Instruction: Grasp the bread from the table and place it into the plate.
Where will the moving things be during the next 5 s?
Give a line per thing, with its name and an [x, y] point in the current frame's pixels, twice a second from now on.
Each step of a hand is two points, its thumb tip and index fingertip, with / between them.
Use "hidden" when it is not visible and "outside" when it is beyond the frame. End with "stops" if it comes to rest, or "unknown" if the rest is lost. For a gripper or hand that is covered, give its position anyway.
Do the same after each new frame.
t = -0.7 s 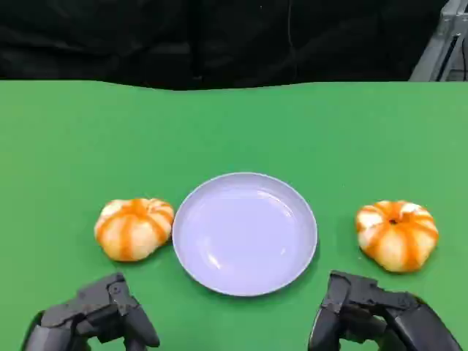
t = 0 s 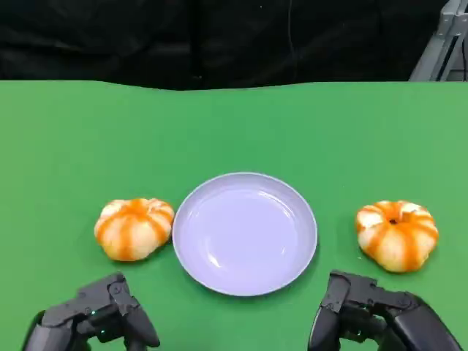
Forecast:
orange striped bread roll: [134, 229] [134, 229] [134, 229] [134, 229] [133, 229] [144, 203] [196, 208] [245, 224] [243, 241] [241, 255] [241, 255]
left robot hand: [139, 347]/[156, 344] [152, 310]/[152, 259] [159, 275]/[150, 200] [156, 241]/[150, 180] [142, 252]/[146, 204] [151, 234]/[158, 196] [188, 241]/[209, 200] [224, 252]/[257, 204] [230, 249]/[253, 187] [236, 246]/[245, 173] [182, 267]/[214, 239]
right robot hand: [373, 350]/[314, 350] [371, 350]/[312, 350] [369, 350]/[310, 350] [368, 350]/[309, 350] [367, 350]/[308, 350] [368, 350]/[308, 350] [367, 350]/[308, 350] [367, 350]/[308, 350] [367, 350]/[307, 350] [366, 350]/[306, 350] [360, 350]/[300, 350]

